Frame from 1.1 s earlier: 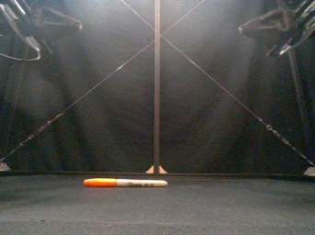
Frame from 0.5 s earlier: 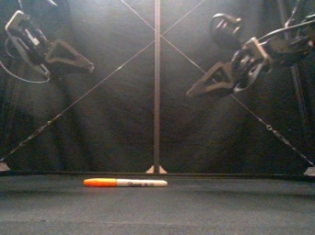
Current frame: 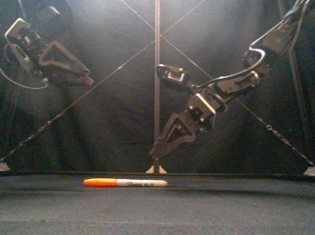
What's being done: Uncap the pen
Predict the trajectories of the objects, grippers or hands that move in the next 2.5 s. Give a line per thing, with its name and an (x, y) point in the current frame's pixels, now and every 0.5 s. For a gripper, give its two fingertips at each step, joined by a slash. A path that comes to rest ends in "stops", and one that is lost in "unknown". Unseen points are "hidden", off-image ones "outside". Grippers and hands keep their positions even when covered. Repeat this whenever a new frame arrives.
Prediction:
orange marker pen: (125, 183) (125, 183) (128, 172) (125, 150) (125, 148) (127, 145)
left gripper: (89, 72)/(92, 82) (89, 78)/(91, 89) (96, 103)/(98, 113) (100, 128)/(101, 135) (100, 149)/(101, 148) (107, 151)/(108, 148)
right gripper: (151, 154)/(155, 157) (150, 181)/(154, 176) (152, 174)/(154, 171) (148, 153)/(150, 150) (147, 150)/(149, 148) (149, 148)/(151, 146)

